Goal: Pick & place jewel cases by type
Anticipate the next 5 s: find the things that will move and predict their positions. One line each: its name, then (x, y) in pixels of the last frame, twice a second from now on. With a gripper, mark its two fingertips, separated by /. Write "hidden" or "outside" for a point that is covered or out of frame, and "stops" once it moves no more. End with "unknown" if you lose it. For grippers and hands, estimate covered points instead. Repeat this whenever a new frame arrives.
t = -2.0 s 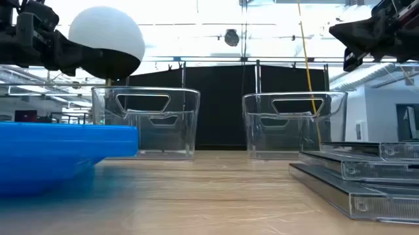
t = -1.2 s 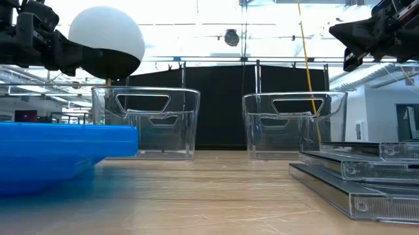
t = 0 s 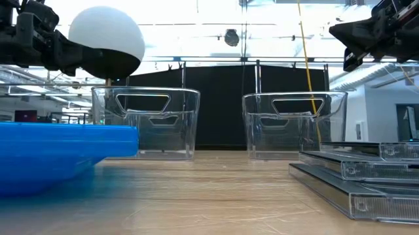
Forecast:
right gripper: (329, 29)/(333, 29) (329, 29)/(333, 29) (329, 29)/(333, 29) (329, 29)/(333, 29) (329, 29)/(333, 29) (329, 29)/(333, 29) (332, 17)/(336, 17) (325, 22)/(329, 22) (316, 25)/(319, 25) outside outside

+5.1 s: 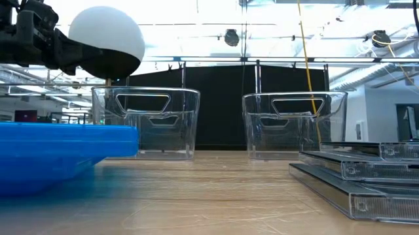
clear jewel case with black tray: (380, 150) (380, 150) (380, 150) (380, 150) (380, 150) (379, 150) (378, 150) (377, 149) (375, 147) (374, 140) (375, 140)

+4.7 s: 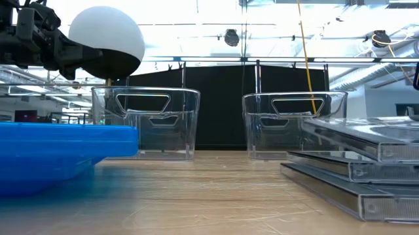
clear jewel case with black tray: (373, 136) (377, 143) (380, 149) (380, 149) (380, 149) (380, 149) (380, 149) (380, 149) (379, 146) (377, 141) (376, 133)
clear jewel case with black tray: (365, 166) (365, 166) (365, 166) (365, 166) (365, 166) (365, 166) (365, 166) (365, 166) (362, 164) (357, 161) (351, 160)

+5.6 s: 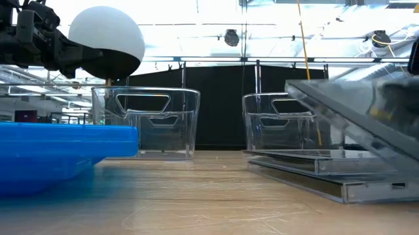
clear jewel case with black tray: (374, 117) (366, 40) (342, 6) (292, 8) (280, 28) (291, 63) (300, 97) (288, 119) (286, 130) (288, 149) (288, 149)
clear plastic bin: (295, 125) (295, 125) (295, 125) (295, 125) (295, 125) (295, 125) (295, 125) (292, 125) (287, 125) (291, 125) (291, 125)
right gripper: outside (406, 12)/(411, 14) (383, 17)/(388, 18) (343, 2)/(347, 2) (317, 16)/(321, 18) (314, 42)/(318, 43) (310, 67)/(314, 68) (295, 92)/(299, 93) (301, 105)/(307, 107) (300, 106)/(315, 108) (312, 91)/(328, 93)

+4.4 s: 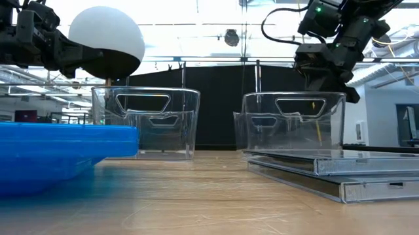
left gripper: (103, 54)/(98, 55) (103, 54)/(98, 55) (103, 54)/(98, 55) (103, 52)/(98, 54) (103, 50)/(98, 53) (105, 46)/(100, 49) (116, 32)/(111, 36) (126, 18)/(122, 22) (150, 16)/(145, 23) (228, 61)/(218, 78) (290, 100)/(275, 125)
right gripper: (299, 108)/(314, 110) (306, 95)/(322, 99) (348, 61)/(364, 55) outside outside outside outside outside outside outside outside

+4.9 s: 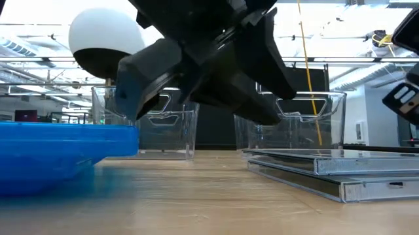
clear jewel case with black tray: (340, 161) (339, 161) (338, 161) (338, 160) (339, 160) (342, 160) (344, 160) (344, 160) (340, 160) (335, 160) (332, 160)
clear jewel case with black tray: (343, 181) (342, 180) (340, 179) (339, 178) (339, 178) (339, 178) (339, 178) (339, 178) (336, 178) stops
blue plastic disc case: (62, 140) (70, 145) (79, 151) (86, 154) (93, 156) stops
left gripper: (291, 97)/(276, 122) (289, 111)/(272, 138) (287, 124)/(267, 153) (287, 131)/(266, 161) (290, 127)/(270, 156) (297, 123)/(280, 152) (303, 123)/(286, 151) (303, 124)/(288, 152) (305, 124)/(290, 151) (303, 122)/(287, 149) (296, 120)/(278, 149)

